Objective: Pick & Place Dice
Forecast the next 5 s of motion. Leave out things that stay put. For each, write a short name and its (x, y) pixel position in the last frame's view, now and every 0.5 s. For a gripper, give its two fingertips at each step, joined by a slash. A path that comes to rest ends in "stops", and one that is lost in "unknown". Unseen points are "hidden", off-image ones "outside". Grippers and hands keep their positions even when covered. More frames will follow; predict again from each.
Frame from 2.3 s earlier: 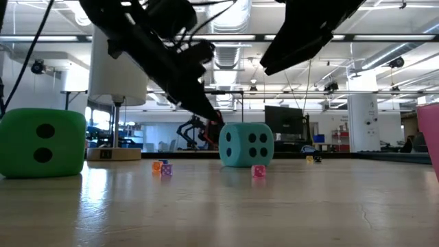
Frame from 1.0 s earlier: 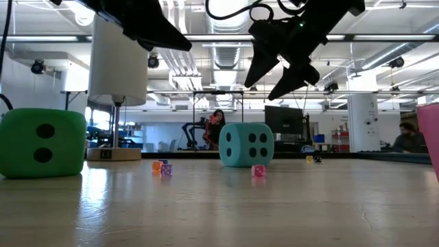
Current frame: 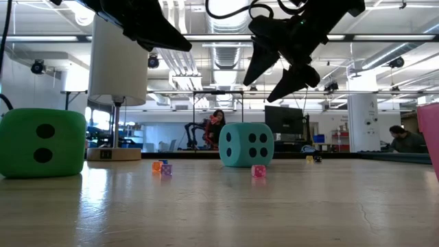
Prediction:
robot's right gripper: (245, 85)/(268, 101) (242, 87)/(265, 104) (231, 95)/(254, 103) (232, 99)/(256, 105) (232, 116)/(255, 115) (232, 117)/(257, 119) (232, 120)/(258, 125) (229, 120)/(255, 126) (230, 122)/(256, 127) (231, 123)/(257, 128) (231, 127)/(256, 132)

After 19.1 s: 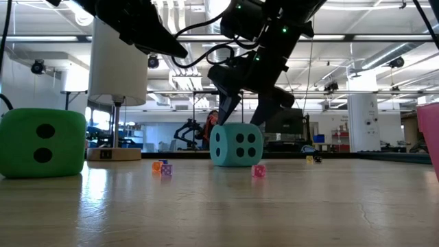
robot's right gripper: (221, 125)/(250, 130) (223, 129)/(252, 133) (224, 130)/(252, 134) (223, 130)/(252, 134) (223, 130)/(252, 135) (226, 130)/(249, 134) (226, 130)/(248, 134) (226, 130)/(248, 133) (223, 128)/(252, 132) (225, 119)/(253, 122) (223, 118)/(248, 120)

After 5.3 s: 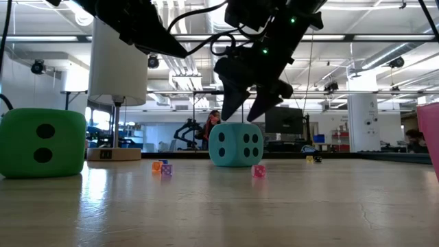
large teal foam die: (236, 145) (236, 144) (236, 144) (237, 144) (238, 145) (240, 145) (242, 145) (244, 145) (262, 119) (288, 69) (334, 42)
robot's right gripper: (224, 119)/(248, 121) (227, 126)/(250, 126) (225, 128)/(249, 128) (228, 131)/(251, 131) (228, 135)/(252, 136) (232, 135)/(252, 136) (236, 136)/(255, 136) (239, 136)/(258, 137) (256, 111)/(272, 111) (291, 48)/(298, 62) (344, 15)/(335, 43)

